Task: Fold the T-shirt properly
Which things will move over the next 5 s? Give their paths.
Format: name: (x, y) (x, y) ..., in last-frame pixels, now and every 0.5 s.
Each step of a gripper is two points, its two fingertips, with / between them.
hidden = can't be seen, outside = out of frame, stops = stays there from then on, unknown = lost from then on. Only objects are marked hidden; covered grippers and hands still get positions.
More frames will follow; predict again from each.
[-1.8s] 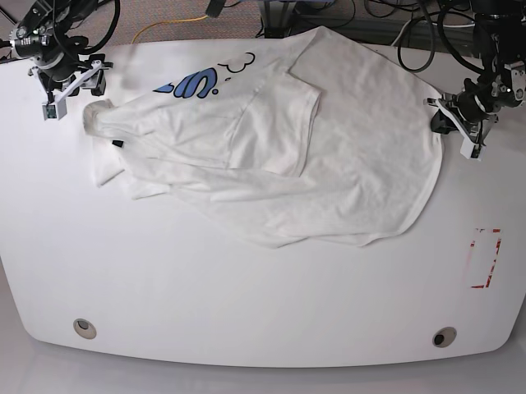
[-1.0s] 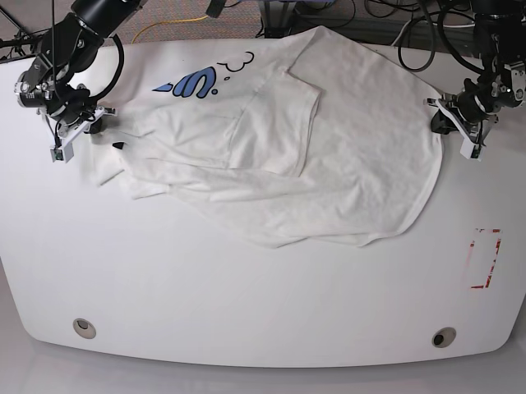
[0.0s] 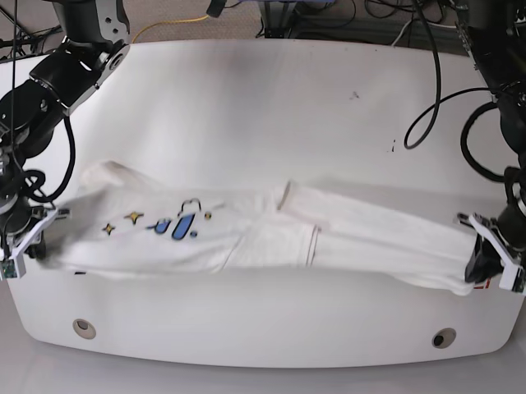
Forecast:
white printed T-shirt: (256, 233) (267, 230) (277, 227) (288, 224) (295, 173) (294, 156) (295, 147) (296, 141) stops
robot's left gripper: (475, 290)/(473, 290) (510, 368)/(508, 367) (516, 369)/(514, 369) (478, 257)/(477, 256) (458, 166)/(457, 165) (454, 133)/(453, 133) (464, 117)/(463, 117) (468, 117)/(457, 114) (468, 118)/(458, 115) (483, 170)/(456, 163) (471, 235)/(444, 238)
robot's right gripper: (39, 259)/(38, 259) (33, 350)/(31, 350) (35, 356)/(33, 357) (65, 251)/(63, 252) (83, 160)/(81, 160) (92, 128)/(91, 128) (100, 105)/(74, 105) (108, 153)/(91, 146) (126, 173)/(109, 166) (129, 164)/(125, 163) (128, 162)/(127, 162)

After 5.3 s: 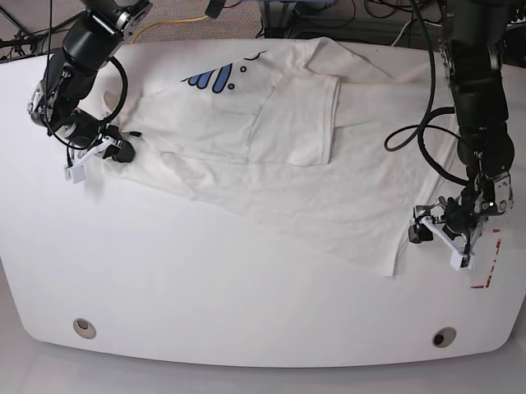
white printed T-shirt: (296, 141) (296, 141) (298, 146) (302, 153) (302, 208) (291, 285) (270, 337) (284, 324) (281, 264) (249, 222) (265, 205)
robot's left gripper: (446, 251)/(418, 252) (419, 248)/(392, 248) (390, 248)/(385, 248) (408, 250)/(407, 250) (434, 294)/(433, 294) outside outside (493, 392)/(491, 392) (457, 299)/(456, 299) (436, 225)/(435, 224) (455, 200)/(453, 200)
robot's right gripper: (128, 164)/(127, 163) (128, 165)/(128, 164) (128, 165)/(127, 164) (128, 196)/(127, 196) (111, 268)/(110, 268) (80, 372)/(79, 373) outside outside (62, 301)/(61, 301) (86, 214)/(85, 214) (118, 189)/(117, 189)

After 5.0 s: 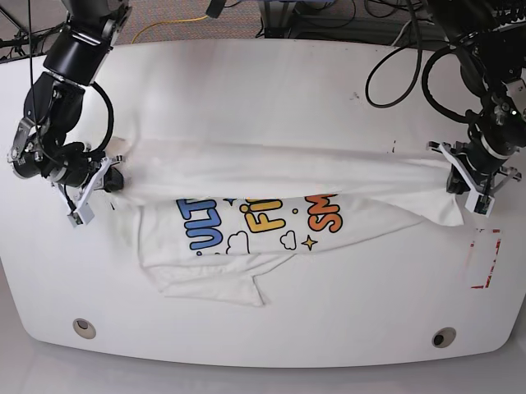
white printed T-shirt: (265, 205) (278, 197) (278, 197) (278, 197) (281, 194) (285, 189) (287, 185) (283, 184) stops
robot's left gripper: (455, 200)/(453, 200) (459, 190)/(458, 190) (464, 183)/(463, 182) (462, 179)/(461, 179) (459, 163)/(458, 163) (460, 150)/(458, 149) (488, 150)/(468, 144) (506, 156)/(486, 150) (524, 170)/(503, 163) (464, 155)/(443, 147) (468, 144)/(448, 136)
robot's right gripper: (118, 189)/(117, 189) (149, 171)/(124, 179) (153, 141)/(130, 147) (165, 140)/(142, 145) (154, 145)/(153, 145) (158, 138)/(157, 138) (153, 130)/(151, 130) (147, 131)/(146, 131) (141, 131)/(140, 131) stops

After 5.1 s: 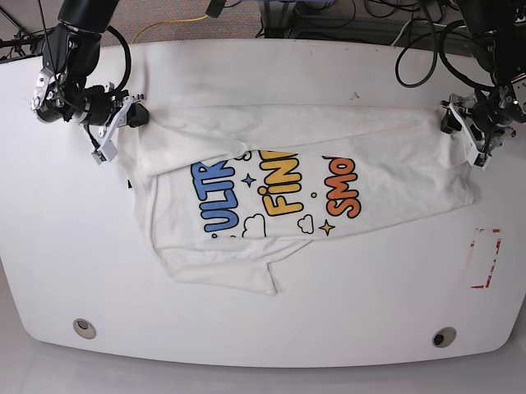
white printed T-shirt: (279, 182) (272, 159) (271, 142) (271, 138) (271, 138) (271, 138) (273, 140) (274, 142) (272, 140) (270, 138) (269, 137)
robot's left gripper: (466, 142)/(445, 135) (462, 110)/(441, 100) (467, 103)/(447, 92) (468, 104)/(448, 92) (468, 105)/(447, 93) (468, 105)/(447, 93) (467, 105)/(447, 93) (467, 104)/(447, 92) (467, 103)/(447, 91) (467, 103)/(447, 91) (468, 107)/(448, 96)
robot's right gripper: (144, 122)/(143, 123) (137, 92)/(135, 93) (126, 83)/(125, 84) (142, 108)/(117, 117) (167, 120)/(145, 127) (164, 124)/(164, 125) (158, 154)/(158, 155) (155, 156)/(155, 156) (143, 130)/(142, 130) (132, 111)/(131, 111) (115, 117)/(87, 125)

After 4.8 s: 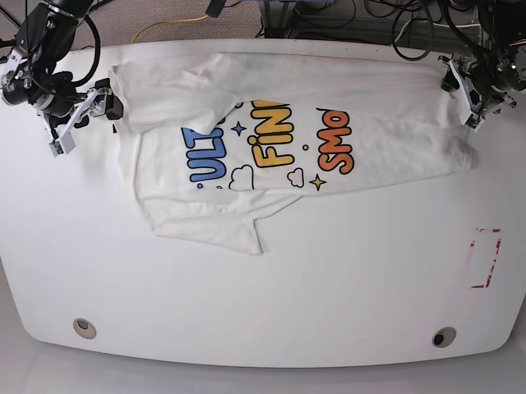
robot's left gripper: (468, 105)/(447, 94) (468, 107)/(448, 96) (473, 129)/(447, 118) (509, 173)/(481, 166) outside/(502, 167) outside/(509, 179) (483, 195)/(455, 194) (474, 178)/(446, 176) (451, 179)/(446, 179) (456, 196)/(451, 194) (463, 194)/(450, 191)
robot's right gripper: (118, 120)/(89, 126) (133, 96)/(108, 102) (135, 157)/(111, 163) (149, 222)/(125, 226) (167, 227)/(145, 229) (175, 224)/(170, 224) (175, 223)/(171, 224) (175, 221)/(170, 222) (173, 221)/(171, 221) (130, 225)/(127, 226) (124, 193)/(122, 194)

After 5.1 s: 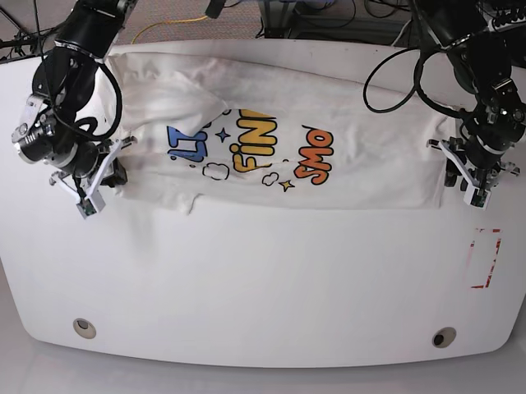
white printed T-shirt: (265, 138) (270, 131) (270, 131) (270, 131) (274, 120) (278, 109) (280, 101) (282, 99) (283, 99) (281, 108) (277, 125)
robot's left gripper: (464, 196)/(451, 192) (469, 198)/(449, 193) (461, 217)/(432, 221) (427, 218)/(416, 218) (452, 217)/(451, 217) (451, 188)/(450, 188) (466, 167)/(446, 162) (494, 190)/(466, 183) (449, 188)/(421, 179) (466, 145)/(440, 135) (451, 156)/(427, 149)
robot's right gripper: (124, 183)/(121, 184) (133, 137)/(131, 138) (133, 139)/(131, 140) (134, 141)/(132, 142) (123, 143)/(121, 144) (131, 100)/(129, 101) (135, 89)/(125, 93) (131, 93)/(111, 102) (158, 105)/(139, 115) (181, 90)/(161, 96) (152, 130)/(134, 132)

